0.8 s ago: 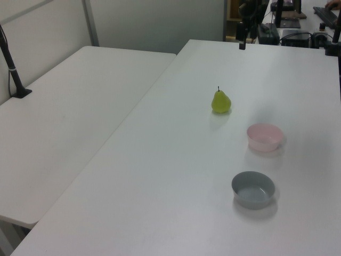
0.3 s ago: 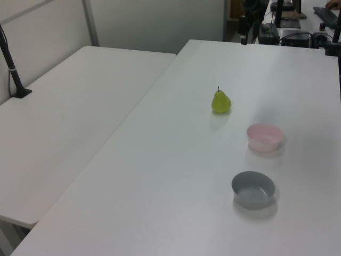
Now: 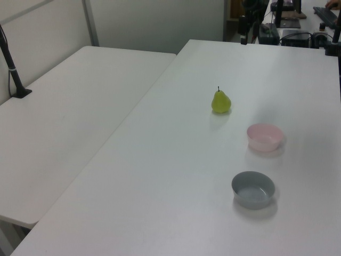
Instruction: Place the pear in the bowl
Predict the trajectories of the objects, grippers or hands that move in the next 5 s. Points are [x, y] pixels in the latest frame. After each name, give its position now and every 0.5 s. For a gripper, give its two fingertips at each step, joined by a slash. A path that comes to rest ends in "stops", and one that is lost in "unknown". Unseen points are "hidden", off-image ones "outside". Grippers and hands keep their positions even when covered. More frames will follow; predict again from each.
green pear: [221, 102] [221, 102] [221, 102] [221, 102] [221, 102] [221, 102] [220, 101] [220, 89] [223, 78] [236, 86] [251, 101]
gripper: [255, 36]/[244, 44] [254, 38]/[244, 48] [241, 53]/[235, 63] [231, 70]/[227, 81] [224, 89]/[221, 102] [225, 98]/[224, 108] [224, 98]/[224, 107] [224, 85]/[223, 94] [228, 74]/[226, 82] [240, 80]/[242, 88] [253, 97]/[257, 105]

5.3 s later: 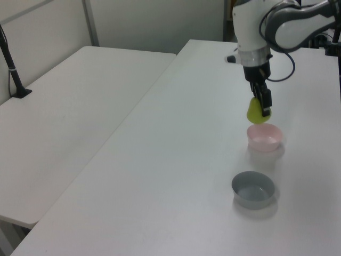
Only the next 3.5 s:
green pear: [258, 111] [263, 123] [263, 129] [267, 132] stops
gripper: [260, 106]/[266, 115] [264, 117]/[271, 127] [263, 123]/[270, 133] [261, 120]/[270, 134] [256, 112]/[264, 126] [250, 63]/[251, 76] [255, 41]/[250, 52] [261, 36]/[254, 46]

